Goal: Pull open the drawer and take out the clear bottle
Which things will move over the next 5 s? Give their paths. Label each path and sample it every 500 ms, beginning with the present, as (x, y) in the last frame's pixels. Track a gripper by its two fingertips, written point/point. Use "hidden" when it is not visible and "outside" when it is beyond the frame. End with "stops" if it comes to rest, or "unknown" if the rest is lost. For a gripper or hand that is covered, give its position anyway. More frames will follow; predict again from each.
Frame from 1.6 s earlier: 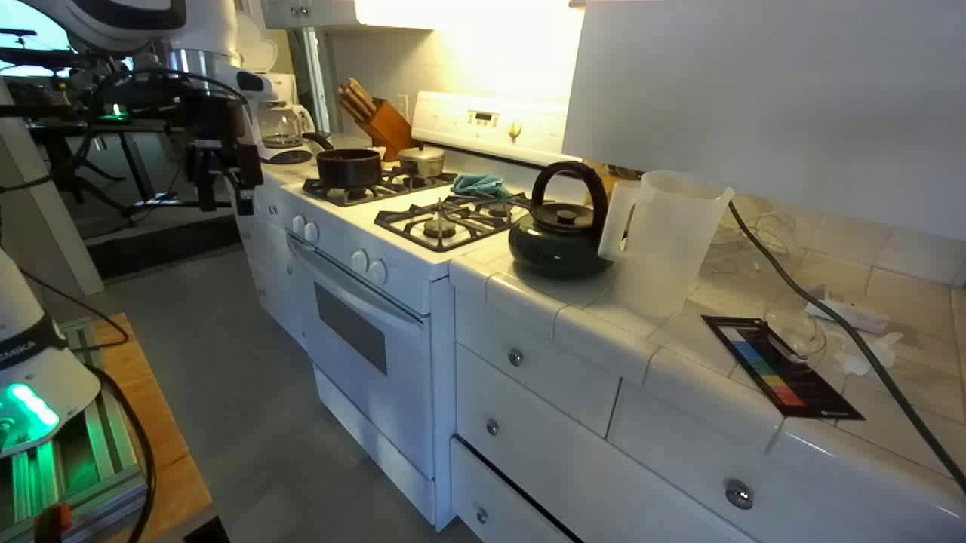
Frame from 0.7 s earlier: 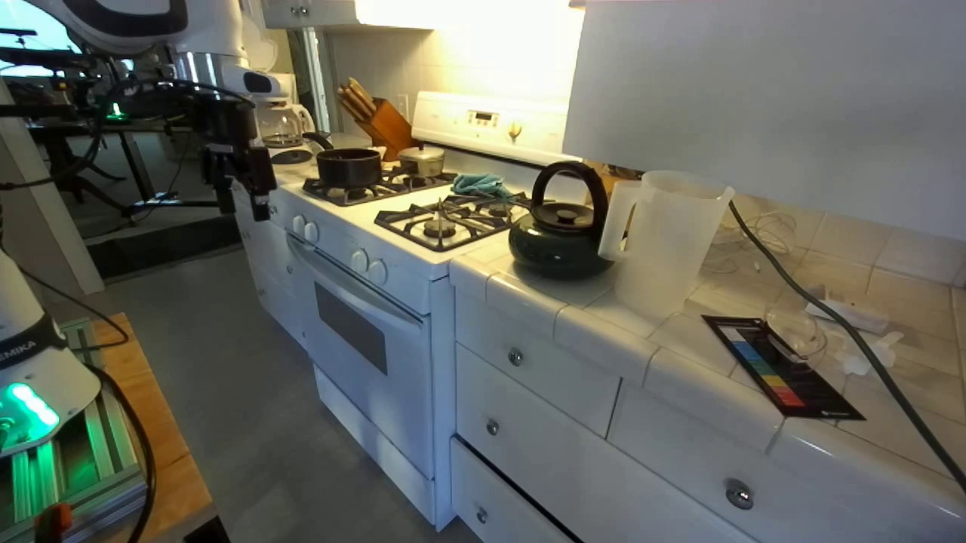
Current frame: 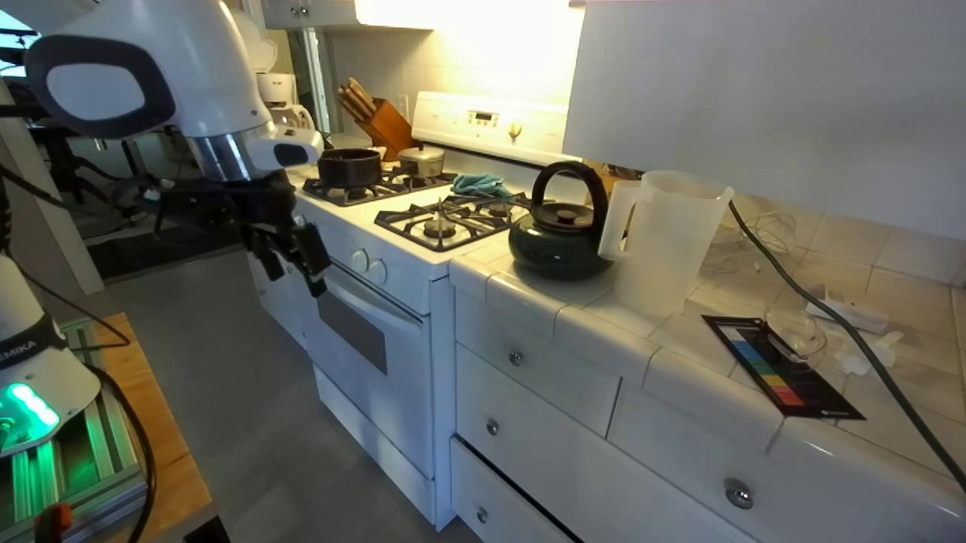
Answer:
gripper: (319, 293)/(280, 279) (342, 347)/(313, 319) (355, 356)/(328, 326) (387, 357)/(366, 329) (429, 353)/(412, 327) (487, 339)/(449, 325) (485, 340)/(447, 326) (462, 344)/(426, 334) (456, 383)/(421, 366) (480, 430)/(436, 416) (483, 444)/(441, 427)

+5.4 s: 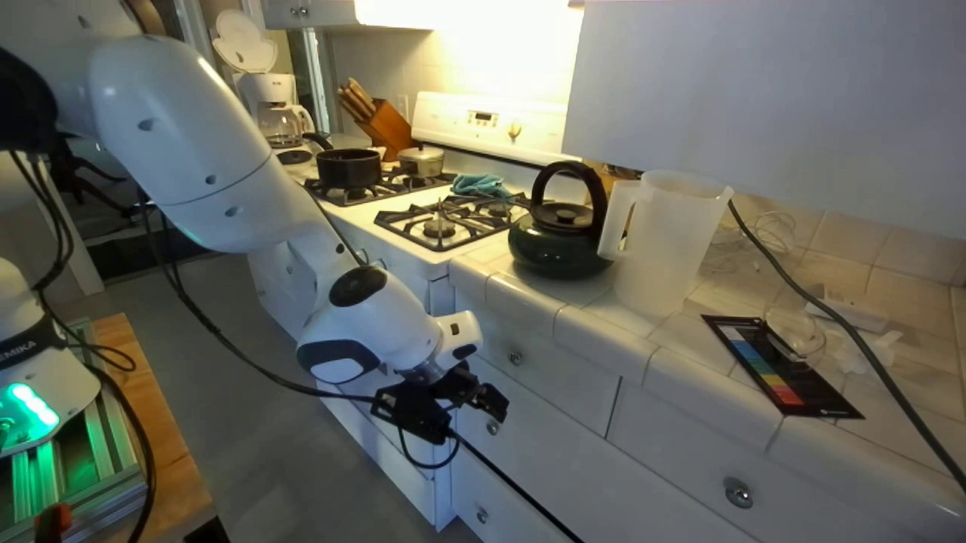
white drawer with silver knob: (530, 359) (530, 359) (530, 359) (530, 359) (530, 359) (530, 359) (530, 359) (530, 359) (529, 362) (525, 367) (509, 384)
white spice drawer: (755, 486) (755, 486) (755, 486) (755, 486) (755, 486) (755, 486) (755, 486) (754, 486) (752, 487) (744, 489) (712, 490)
black card with colour stripes: (779, 367) (779, 367) (779, 367) (779, 367) (779, 367) (779, 367) (779, 367) (779, 367) (779, 367) (767, 362) (710, 342)
dark green cable: (856, 338) (856, 338) (856, 338) (856, 338) (856, 338) (856, 338) (856, 338) (856, 338) (856, 338) (840, 344) (759, 373)
gripper: (500, 418)/(462, 404) (518, 403)/(484, 391) (524, 375)/(493, 363) (524, 361)/(494, 350) (528, 377)/(495, 366) (537, 367)/(504, 358) (533, 361)/(503, 354) (523, 363)/(509, 359) (522, 364)/(509, 359) (513, 370)/(500, 365) (478, 396)/(467, 389)

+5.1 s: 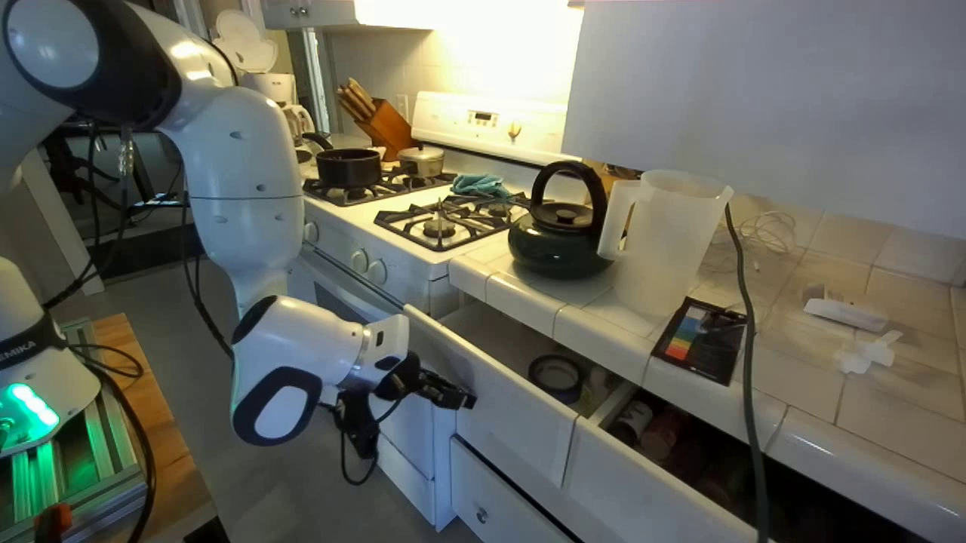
white drawer with silver knob: (507, 386) (494, 402) stops
small clear bottle: (592, 395) (563, 423) stops
white spice drawer: (708, 490) (687, 492) stops
dark green cable: (749, 377) (686, 383) (676, 386) stops
gripper: (472, 400)/(461, 393) (422, 442)/(415, 432) (370, 464)/(361, 448) (315, 481)/(294, 456) (342, 476)/(307, 472) (447, 355)/(394, 389) (464, 292)/(416, 341) (457, 281)/(414, 337) (489, 286)/(435, 331) (502, 310)/(446, 331) (510, 365)/(463, 353)

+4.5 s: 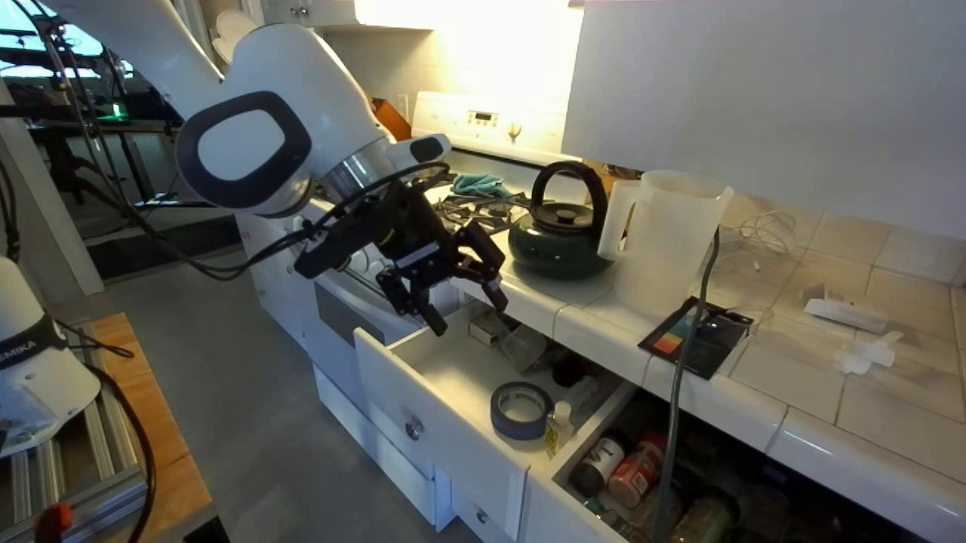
small clear bottle: (558, 428) (558, 428) (558, 428) (558, 428) (558, 428) (558, 428) (558, 427) (554, 416) (525, 361) (532, 273) (543, 221)
gripper: (502, 308)/(446, 330) (509, 362)/(460, 352) (542, 386)/(507, 354) (561, 406)/(533, 368) (572, 428)/(539, 389) (572, 427)/(549, 403) (571, 419)/(561, 409) (564, 403)/(554, 394) (527, 344)/(518, 338) (528, 250)/(518, 248) (551, 195)/(539, 193)

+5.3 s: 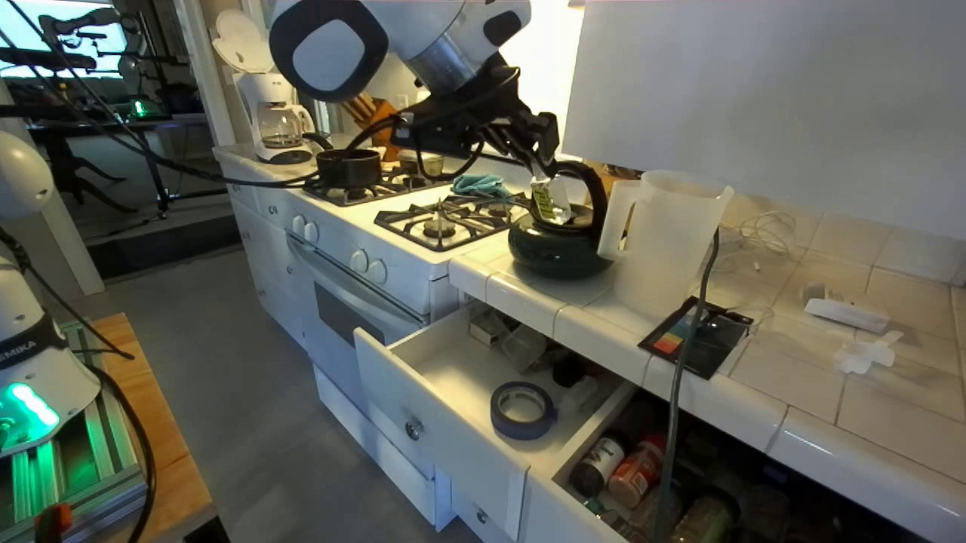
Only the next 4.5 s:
small clear bottle: (549, 198) (547, 198) (512, 173) (500, 187) (492, 201) (489, 212) (486, 222) (485, 227) (484, 233) (483, 237)
gripper: (554, 175)/(541, 173) (553, 177)/(540, 175) (520, 158)/(508, 157) (484, 159)/(472, 158) (501, 189)/(489, 188) (495, 198)/(484, 197) (494, 213)/(483, 212) (494, 222)/(482, 220) (513, 207)/(480, 203) (507, 116)/(464, 124)

